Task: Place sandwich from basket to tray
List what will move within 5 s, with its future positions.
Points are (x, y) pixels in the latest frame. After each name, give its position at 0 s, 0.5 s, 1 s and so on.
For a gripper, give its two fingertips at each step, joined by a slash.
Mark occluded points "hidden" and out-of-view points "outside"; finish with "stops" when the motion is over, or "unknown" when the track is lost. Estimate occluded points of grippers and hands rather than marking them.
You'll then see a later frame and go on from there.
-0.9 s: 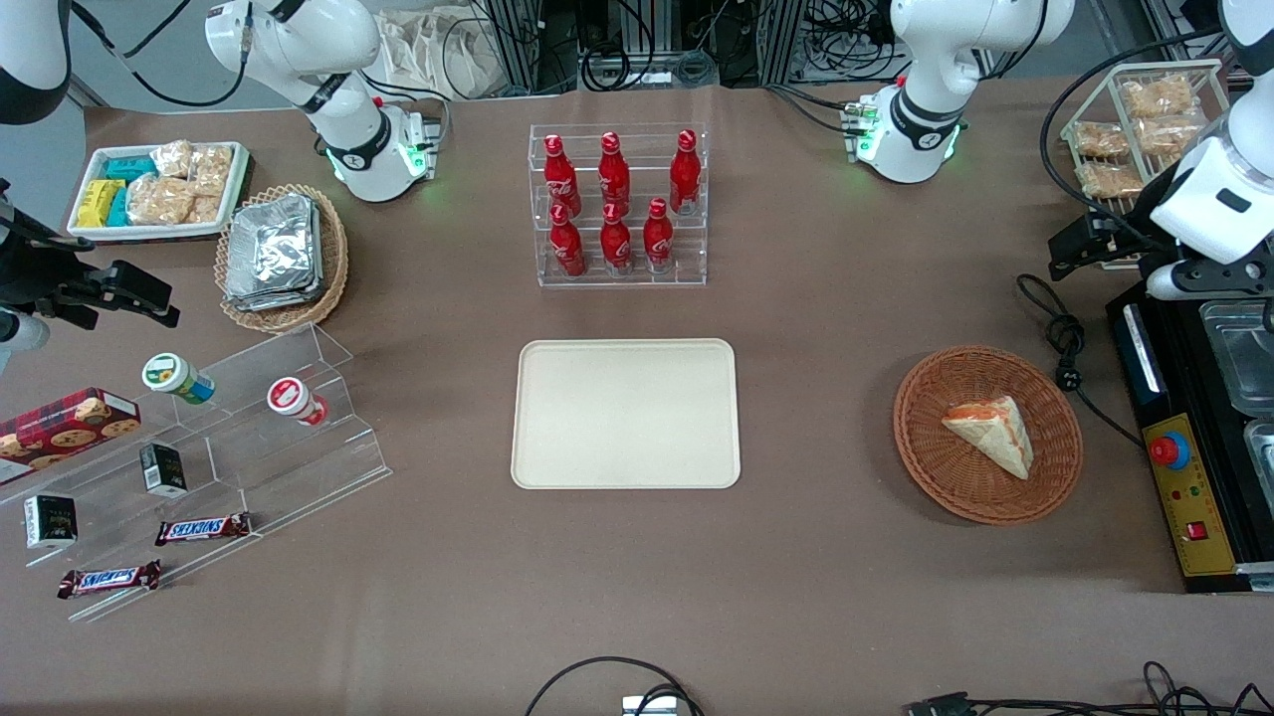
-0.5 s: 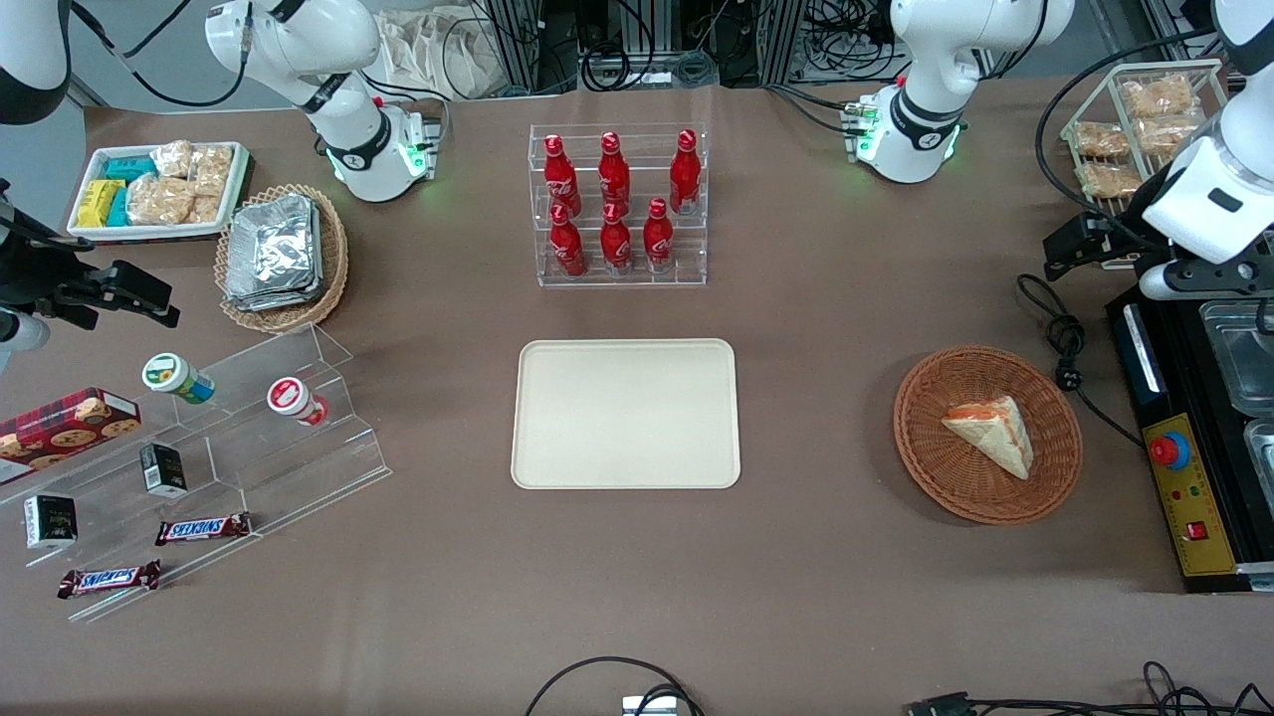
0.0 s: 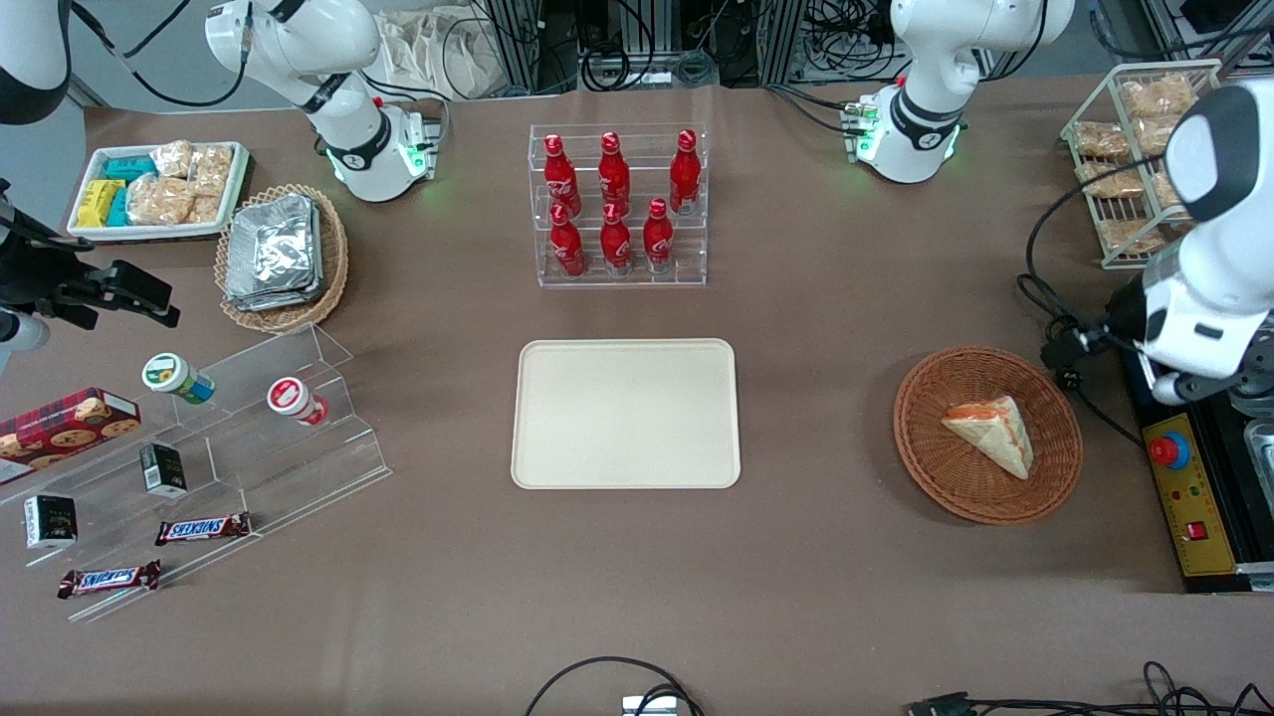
triangular sandwich: (993, 432) (993, 432) (993, 432) (994, 432) (999, 437) (942, 432) (848, 420) (754, 408) (722, 416) (711, 424) (711, 424)
gripper: (1047, 358)/(1110, 333) (1019, 423)/(1064, 383) (996, 435)/(1035, 397) (980, 439)/(1011, 406) (986, 429)/(996, 420) (1022, 412)/(1034, 408) (909, 352)/(923, 353) (753, 359)/(765, 360) (711, 397)/(721, 397) (705, 403)/(714, 403) (691, 407)/(726, 408)

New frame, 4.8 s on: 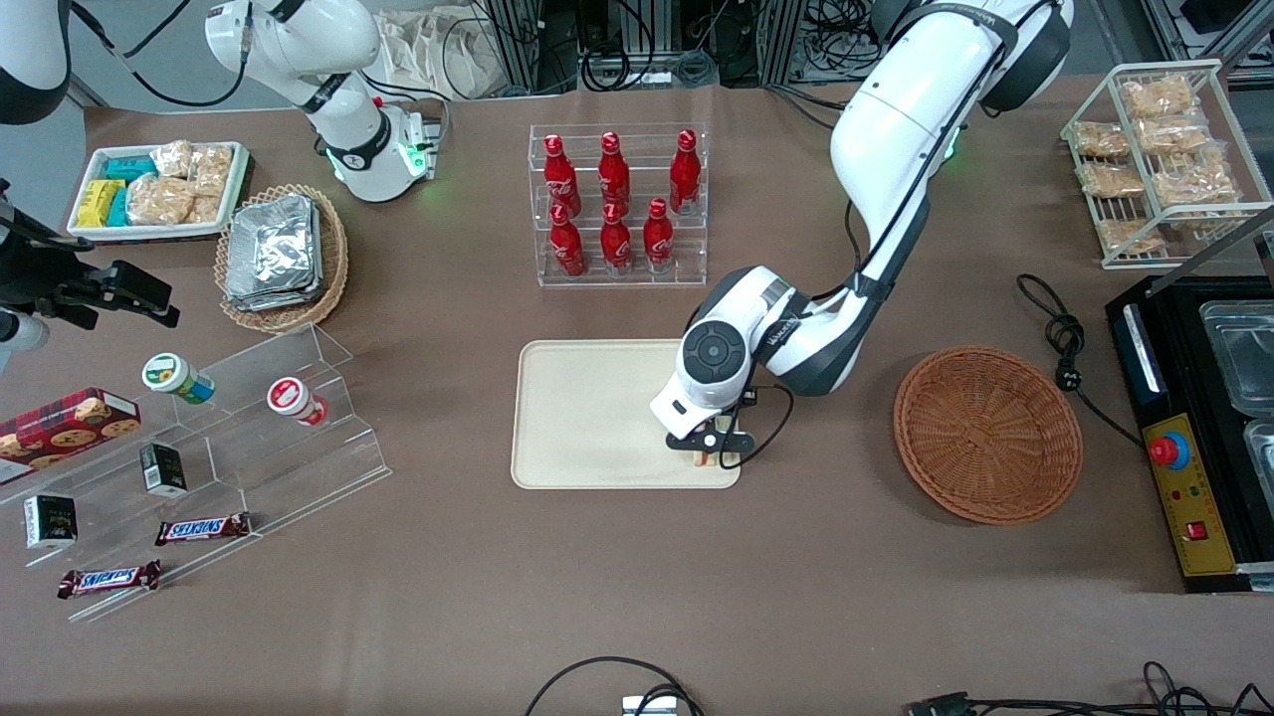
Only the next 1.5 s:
gripper: (703, 404)/(719, 405) (680, 408)/(732, 410) (705, 428)/(764, 426) (840, 416)/(912, 410)

